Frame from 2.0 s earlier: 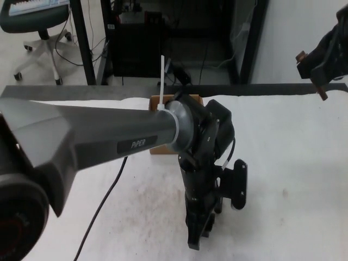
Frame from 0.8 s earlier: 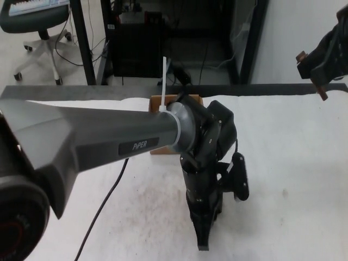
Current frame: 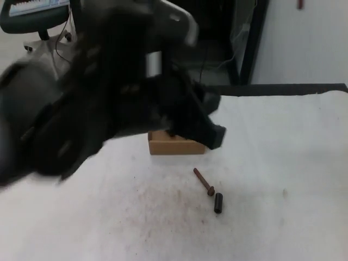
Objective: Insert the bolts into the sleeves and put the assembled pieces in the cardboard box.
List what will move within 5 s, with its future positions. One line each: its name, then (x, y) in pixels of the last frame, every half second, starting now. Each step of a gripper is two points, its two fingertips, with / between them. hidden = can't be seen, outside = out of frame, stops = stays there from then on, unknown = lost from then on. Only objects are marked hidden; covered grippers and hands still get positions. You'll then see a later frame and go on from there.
rusty bolt: (300, 2) (216, 11) (177, 94) (174, 71) (167, 74) (162, 73) (162, 68) (164, 62) (165, 63) (164, 77) (162, 87)
black sleeve: hidden (176, 135) (166, 128) (169, 134) (169, 126) (168, 121) (168, 120) (167, 111) (163, 108) stops
left gripper: (216, 107)/(213, 96) (177, 141)/(175, 130) (168, 134)/(163, 123) (171, 140)/(166, 128) (171, 132)/(166, 121) (171, 127)/(165, 116) (170, 126)/(165, 115) (169, 117)/(163, 105) (166, 113)/(160, 102) stops
right gripper: outside outside (172, 85)/(175, 75) (170, 63)/(172, 52) (162, 67)/(165, 56) (157, 66)/(161, 55) (157, 60)/(161, 49) (158, 54)/(163, 43) (160, 55)/(165, 44) (159, 70)/(163, 59) (155, 86)/(164, 67)

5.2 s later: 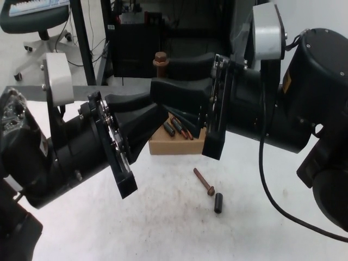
rusty bolt: (161, 87) (161, 97) (163, 117) (162, 130) (168, 126) (178, 112) (179, 117) (185, 130) (190, 137) stops
black sleeve: (162, 106) (162, 106) (163, 110) (163, 125) (169, 123) (179, 112) (180, 117) (185, 130) (191, 138) stops
left gripper: (164, 111)/(159, 99) (164, 111)/(159, 99) (166, 115)/(161, 104) (165, 129)/(162, 118) (171, 126)/(168, 117) (180, 114)/(177, 108) (180, 115)/(174, 109) (181, 107)/(170, 100) (161, 81)/(149, 76) (124, 120)/(120, 111) (106, 203)/(114, 189)
right gripper: (153, 91)/(165, 67) (155, 88)/(166, 65) (167, 57)/(176, 39) (185, 35)/(191, 24) (209, 105)/(212, 97) (236, 156)/(236, 149) (242, 153)/(242, 146) (243, 156)/(243, 148) (239, 160)/(238, 152) (225, 160)/(223, 153) (204, 168)/(203, 158)

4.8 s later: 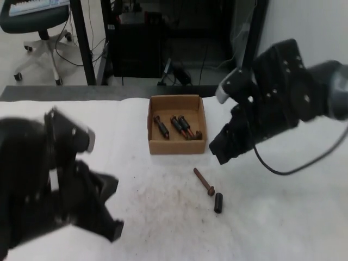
rusty bolt: (204, 182) (204, 182) (204, 182) (204, 182) (194, 180) (183, 183) (180, 205) (177, 227) (174, 244) stops
left gripper: (107, 197)/(115, 183) (104, 213)/(113, 199) (101, 227)/(109, 215) (101, 227)/(109, 215) (101, 225)/(110, 212) (102, 223)/(110, 210) (102, 223)/(110, 210) (102, 223)/(110, 210) (102, 223)/(110, 210) (130, 213)/(135, 202) (165, 208)/(156, 202)
right gripper: (214, 152)/(211, 145) (190, 191)/(192, 178) (197, 188)/(197, 174) (200, 189)/(203, 176) (193, 186)/(195, 176) (185, 188)/(185, 179) (182, 209)/(182, 201) (179, 231)/(178, 222) (179, 247)/(176, 237) (198, 176)/(196, 166) (260, 114)/(257, 104)

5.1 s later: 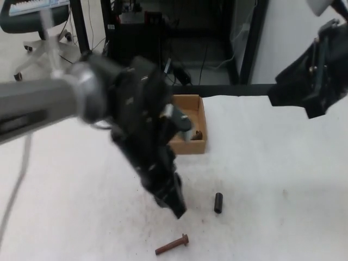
rusty bolt: (173, 245) (173, 245) (173, 245) (173, 246) (173, 247) (172, 245) (166, 201) (151, 99) (134, 71) (115, 90) (96, 121)
left gripper: (171, 208)/(160, 202) (177, 234)/(165, 221) (184, 242)/(173, 229) (181, 254)/(171, 240) (176, 259)/(167, 248) (178, 253)/(171, 244) (171, 205)/(167, 198) (155, 102)/(151, 93) (138, 72)/(136, 62) (119, 91)/(120, 80) (100, 122)/(103, 110)
right gripper: (274, 103)/(271, 92) (277, 107)/(273, 96) (277, 108)/(273, 97) (277, 108)/(273, 97) (277, 108)/(273, 97) (277, 108)/(273, 97) (275, 123)/(273, 112) (270, 160)/(270, 149) (257, 180)/(261, 171) (239, 188)/(248, 183) (225, 194)/(238, 192)

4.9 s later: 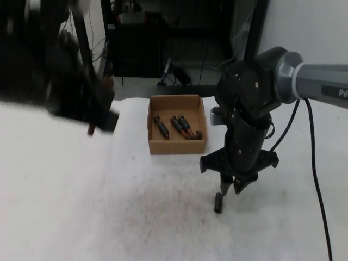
rusty bolt: (101, 106) (88, 156) (87, 175) (87, 175) (87, 175) (87, 175) (87, 175) (87, 175) (87, 175) (87, 176) (87, 180)
left gripper: (104, 105)/(107, 95) (90, 157)/(95, 145) (88, 176)/(93, 166) (88, 176)/(93, 166) (88, 176)/(93, 166) (88, 176)/(93, 166) (88, 176)/(93, 166) (88, 176)/(93, 166) (88, 176)/(93, 166) (88, 177)/(93, 167) (87, 180)/(93, 170)
right gripper: (224, 195)/(237, 193) (220, 193)/(233, 192) (207, 193)/(221, 194) (212, 197)/(224, 197) (212, 198)/(225, 198) (214, 214)/(226, 214) (213, 213)/(224, 211) (213, 212)/(222, 208) (213, 212)/(223, 204) (214, 210)/(222, 199) (213, 206)/(220, 194)

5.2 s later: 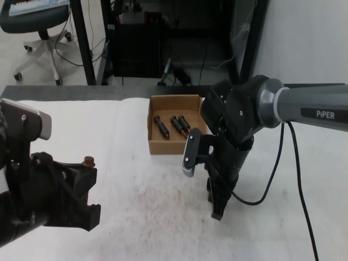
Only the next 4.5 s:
rusty bolt: (86, 182) (86, 182) (86, 182) (86, 183) (86, 183) (86, 183) (86, 183) (98, 165) (128, 121) (159, 76)
black sleeve: hidden hidden hidden (222, 198) (222, 198) (222, 198) (222, 198) hidden hidden (203, 142)
left gripper: (87, 182)/(92, 172) (87, 182)/(92, 172) (87, 182)/(92, 172) (87, 183)/(92, 173) (87, 184)/(92, 174) (87, 184)/(92, 174) (87, 184)/(92, 174) (99, 165)/(103, 155) (130, 117)/(129, 107) (160, 69)/(154, 59)
right gripper: (212, 203)/(219, 192) (216, 212)/(223, 198) (215, 206)/(222, 193) (221, 204)/(226, 192) (220, 202)/(225, 190) (219, 202)/(224, 190) (219, 200)/(224, 191) (217, 192)/(221, 184) (210, 170)/(212, 160) (203, 148)/(203, 136)

